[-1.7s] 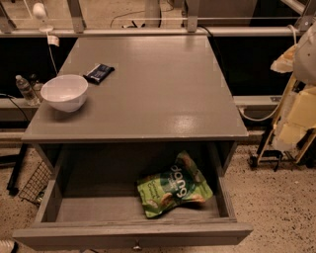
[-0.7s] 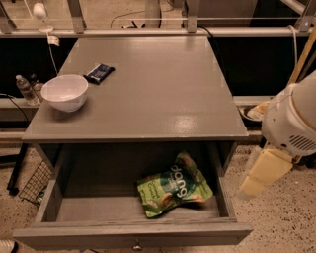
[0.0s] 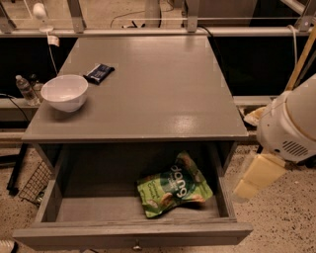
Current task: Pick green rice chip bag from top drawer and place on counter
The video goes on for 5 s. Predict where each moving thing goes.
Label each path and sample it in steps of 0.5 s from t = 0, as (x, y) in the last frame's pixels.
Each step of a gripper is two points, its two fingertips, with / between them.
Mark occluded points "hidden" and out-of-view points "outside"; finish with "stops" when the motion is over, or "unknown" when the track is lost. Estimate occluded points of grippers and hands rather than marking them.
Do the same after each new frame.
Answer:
robot gripper with yellow fingers: (238, 199)/(245, 119) (214, 207)/(222, 134) (190, 214)/(199, 150) (172, 218)/(183, 160) (167, 214)/(180, 160) (162, 210)/(177, 159) (160, 206)/(176, 159) (161, 203)/(178, 159) (166, 197)/(184, 156) (165, 196)/(182, 157) (167, 190)/(178, 167)

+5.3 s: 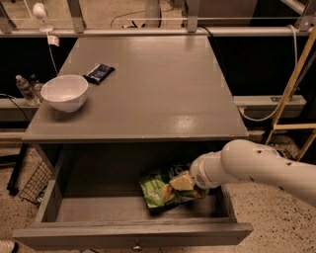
green rice chip bag: (174, 186) (178, 178) (183, 171) (189, 176) (196, 181) (203, 175) (214, 170) (223, 165) (225, 151) (227, 138) (214, 125)
robot gripper with yellow fingers: (170, 183)/(175, 176) (177, 171)/(180, 166) (183, 163)/(185, 158) (189, 166)/(191, 161) (197, 172)/(199, 167) (205, 165)/(207, 160) (215, 161)/(218, 156) (228, 152)/(230, 147) (229, 137)/(232, 132) (230, 123)/(233, 118) (216, 109)/(219, 104)

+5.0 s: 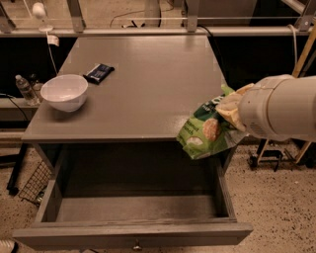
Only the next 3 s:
green rice chip bag: (214, 125) (198, 116) (188, 111) (185, 109) (185, 109) (185, 112) (186, 113)
robot gripper with yellow fingers: (216, 109)/(219, 104) (199, 99)/(202, 95) (191, 94)/(193, 90) (187, 92)/(190, 88) (187, 92)/(189, 87) (176, 113)/(207, 66) (173, 120)/(214, 57)

